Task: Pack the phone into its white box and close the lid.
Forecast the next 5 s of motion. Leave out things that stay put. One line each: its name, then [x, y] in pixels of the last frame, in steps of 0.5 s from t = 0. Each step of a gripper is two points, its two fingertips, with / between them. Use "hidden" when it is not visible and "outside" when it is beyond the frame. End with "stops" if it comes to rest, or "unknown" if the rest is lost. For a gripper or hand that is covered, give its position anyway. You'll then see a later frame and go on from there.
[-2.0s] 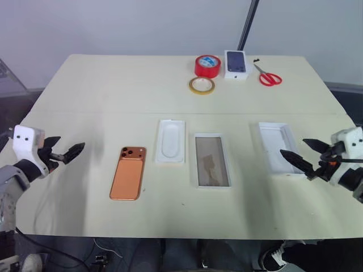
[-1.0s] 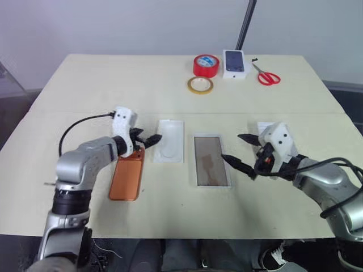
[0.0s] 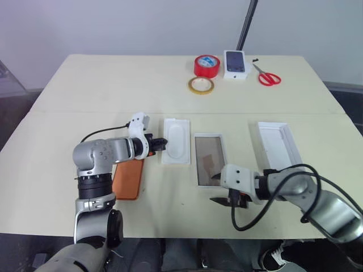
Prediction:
white moulded insert tray: [176, 141] [166, 129] [167, 122] [184, 141] [183, 149] [183, 149] [183, 149] [181, 149] [180, 149] [183, 150] [186, 150]
white box base: [212, 160] [195, 154] [184, 150] [184, 150] [184, 150] [184, 150] [184, 150] [182, 150] [180, 150] [184, 150] [184, 150]
orange phone: [128, 173] [128, 173] [128, 173] [128, 173] [128, 173] [127, 173] [125, 174] [124, 174] [123, 175] [132, 174] [142, 168]
left gripper: [167, 141]/[166, 145] [157, 129]/[155, 132] [157, 122]/[155, 125] [175, 139]/[173, 142] [170, 140]/[166, 141] [141, 144]/[128, 137] [142, 163]/[131, 153] [130, 170]/[118, 166] [118, 177]/[106, 180] [138, 175]/[124, 178] [145, 167]/[133, 172]
right gripper: [209, 198]/[211, 177] [189, 186]/[190, 171] [185, 169]/[188, 151] [202, 154]/[207, 138] [198, 145]/[201, 136] [181, 136]/[182, 134] [176, 144]/[177, 142] [163, 156]/[164, 154] [150, 168]/[151, 165] [145, 169]/[146, 166] [152, 164]/[153, 162]

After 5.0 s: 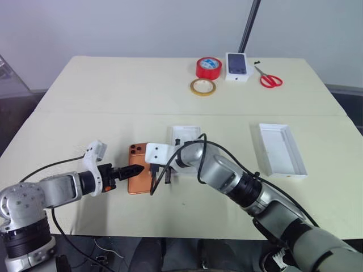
white box base: [184, 150] [184, 150] [184, 150] [184, 150] [184, 150] [186, 151] [186, 151] [186, 151] [218, 157] [239, 165] [242, 167]
orange phone: [142, 168] [139, 167] [138, 169] [137, 146] [180, 142] [187, 148] [185, 150] [185, 150] [218, 157] [239, 165] [242, 167]
white box lid with orange phone picture: [281, 150] [278, 149] [278, 149] [281, 149] [281, 149] [281, 149] [281, 149] [281, 149] [286, 151] [286, 151] [279, 142]
left gripper: [145, 167]/[133, 172] [153, 169]/[143, 173] [137, 164]/[134, 168] [135, 144]/[133, 148] [178, 139]/[175, 142] [187, 144]/[184, 147] [161, 128]/[154, 131] [168, 152]/[167, 154] [201, 158]/[199, 159] [222, 166]/[220, 167] [217, 162]/[215, 163]
right gripper: [152, 164]/[153, 162] [150, 167]/[151, 164] [149, 167]/[150, 164] [156, 149]/[157, 147] [209, 142]/[210, 141] [215, 142]/[217, 141] [214, 142]/[216, 141] [200, 151]/[201, 150] [230, 159]/[232, 157] [251, 165]/[252, 164] [254, 156]/[255, 155]

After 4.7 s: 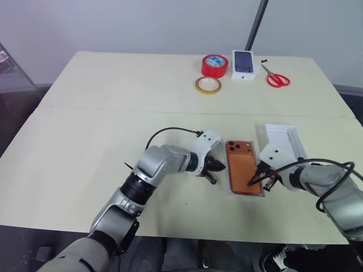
white box lid with orange phone picture: [286, 151] [274, 136] [261, 121] [233, 112] [217, 142] [218, 155] [229, 156] [234, 158] [237, 161] [243, 165] [243, 167]
left gripper: [226, 167]/[224, 168] [211, 158]/[209, 160] [195, 150]/[193, 152] [178, 137]/[176, 139] [198, 142]/[196, 144] [205, 144]/[202, 146] [203, 144]/[201, 146] [209, 152]/[207, 153] [217, 158]/[216, 159] [222, 162]/[221, 163] [224, 160]/[222, 161]
right gripper: [257, 167]/[258, 165] [251, 148]/[253, 148] [246, 129]/[248, 130] [225, 116]/[228, 118] [209, 131]/[213, 135] [220, 142]/[224, 142] [249, 150]/[253, 144] [253, 154]/[255, 149] [253, 158]/[255, 155] [259, 163]/[261, 161] [259, 169]/[261, 167]

